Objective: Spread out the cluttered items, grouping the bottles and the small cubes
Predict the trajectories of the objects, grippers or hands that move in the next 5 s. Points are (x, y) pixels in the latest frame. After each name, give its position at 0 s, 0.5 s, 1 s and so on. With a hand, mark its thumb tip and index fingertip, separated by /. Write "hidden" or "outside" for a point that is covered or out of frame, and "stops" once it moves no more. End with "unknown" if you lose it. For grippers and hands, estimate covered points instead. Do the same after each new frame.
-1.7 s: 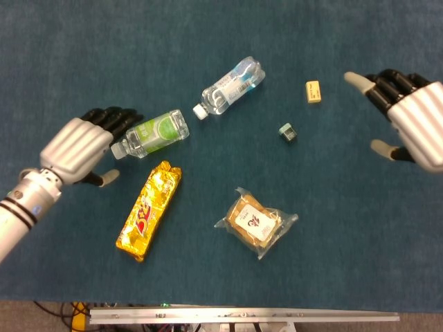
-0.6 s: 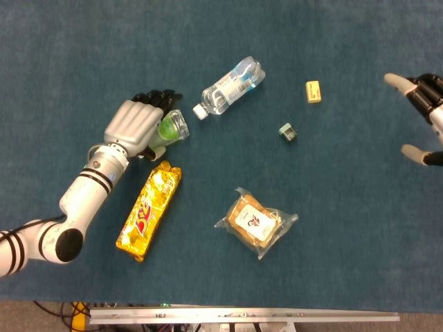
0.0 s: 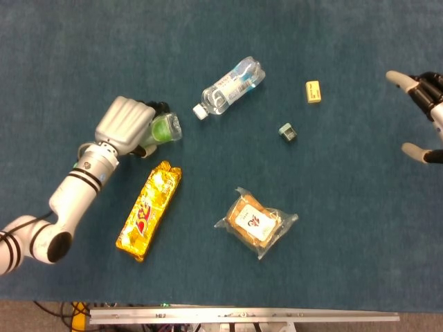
green-label bottle: (144, 133) (125, 110) (110, 100) (106, 99) stops
blue-label bottle: (230, 87) (230, 87) (230, 87) (230, 87) (230, 87) (230, 87) (230, 87) (230, 87) (230, 87) (230, 87) (228, 100)
left robot hand: (155, 147)/(167, 107) (137, 126)/(151, 86) (123, 120)/(140, 72) (117, 121)/(134, 65) (105, 137)/(120, 76) (87, 160)/(104, 97) (82, 165)/(98, 102) (78, 166)/(93, 103) (73, 167)/(87, 104) (73, 170)/(87, 107) (75, 174)/(90, 110)
right robot hand: (404, 147)/(388, 75) (408, 147)/(394, 74) (408, 147)/(395, 74) (389, 136)/(366, 69) (341, 124)/(305, 67) (287, 114)/(242, 69) (268, 109)/(226, 68) (258, 108)/(218, 65) (252, 109)/(212, 62) (250, 109)/(213, 62) (246, 113)/(215, 75)

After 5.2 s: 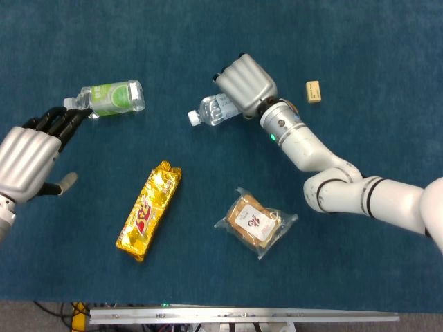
blue-label bottle: (228, 104) (213, 120) (208, 134) (208, 134) (208, 134) (208, 134) (208, 134) (206, 135) (201, 136) (198, 135) (184, 125)
left robot hand: (75, 175)/(91, 111) (78, 176)/(94, 113) (80, 176)/(97, 113) (111, 171)/(129, 109) (150, 168)/(171, 110) (185, 165)/(207, 109) (208, 160)/(229, 107) (211, 156)/(229, 106) (212, 150)/(226, 109) (210, 150)/(226, 111) (195, 140)/(213, 100)
right robot hand: (245, 115)/(216, 80) (230, 131)/(201, 95) (226, 144)/(189, 100) (269, 117)/(230, 59) (337, 95)/(309, 27) (383, 93)/(365, 20) (399, 91)/(383, 18) (403, 90)/(388, 15) (405, 89)/(392, 14) stops

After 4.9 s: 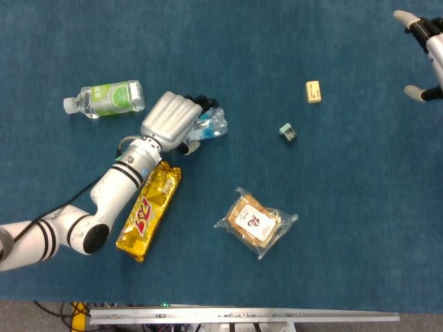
blue-label bottle: (187, 129) (171, 111) (158, 110) (152, 111) stops
left robot hand: (199, 143)/(217, 104) (183, 126)/(200, 86) (168, 126)/(188, 87) (161, 127)/(181, 88) (160, 124)/(179, 87) (162, 126)/(183, 89) (149, 111)/(166, 68) (105, 104)/(113, 54) (67, 133)/(76, 84) (46, 155)/(53, 106) (39, 165)/(45, 116)
right robot hand: (406, 89)/(395, 13) (406, 90)/(395, 15) (404, 93)/(393, 17) (403, 95)/(392, 20) (405, 95)/(394, 20) (406, 98)/(393, 24) (390, 116)/(366, 54) (359, 138)/(325, 84) (326, 151)/(290, 104) (309, 152)/(273, 109) (298, 149)/(263, 107)

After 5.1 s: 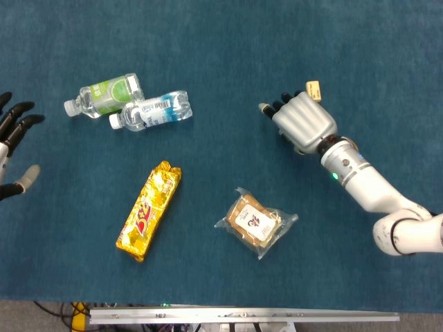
small teal and dark cube: (288, 132) (288, 132) (288, 132) (287, 132) (289, 129) (300, 120) (321, 110) (329, 106) stops
left robot hand: (38, 167)/(44, 118) (42, 167)/(49, 119) (45, 169)/(51, 120) (43, 171)/(49, 122) (42, 172)/(48, 123) (44, 173)/(50, 124) (50, 175)/(57, 127) (49, 172)/(55, 123) (37, 160)/(40, 111) (17, 156)/(14, 106) outside
right robot hand: (296, 149)/(261, 107) (296, 145)/(271, 112) (293, 141)/(271, 113) (290, 138)/(272, 118) (292, 135)/(276, 117) (303, 127)/(288, 107) (325, 117)/(310, 96) (342, 117)/(323, 82) (391, 105)/(379, 58) outside outside

